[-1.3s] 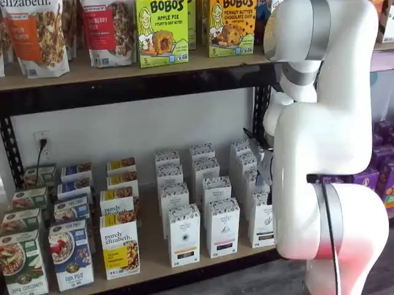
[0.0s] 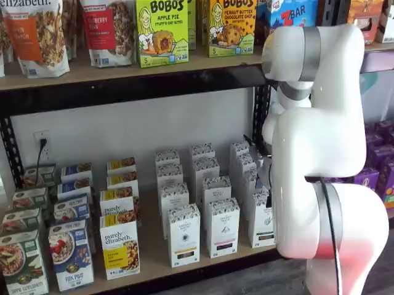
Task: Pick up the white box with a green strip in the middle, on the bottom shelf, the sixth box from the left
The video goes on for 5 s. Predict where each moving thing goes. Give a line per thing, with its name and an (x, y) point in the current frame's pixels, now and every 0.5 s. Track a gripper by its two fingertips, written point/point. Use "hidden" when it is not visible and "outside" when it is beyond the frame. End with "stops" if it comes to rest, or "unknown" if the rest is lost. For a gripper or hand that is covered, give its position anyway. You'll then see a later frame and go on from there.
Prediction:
white box with green strip: (264, 219) (264, 219) (264, 219) (264, 219) (264, 220) (265, 221) (265, 222) (267, 224) (267, 229) (269, 228) (271, 223)
robot gripper: (269, 208)/(262, 190) (268, 210)/(261, 192) (268, 213)/(262, 196) (268, 217)/(262, 200) (269, 219)/(263, 203) (269, 218)/(263, 205) (269, 217)/(264, 206) (270, 219)/(265, 209) (270, 223)/(265, 213) (272, 222)/(267, 212) (275, 217)/(270, 206)

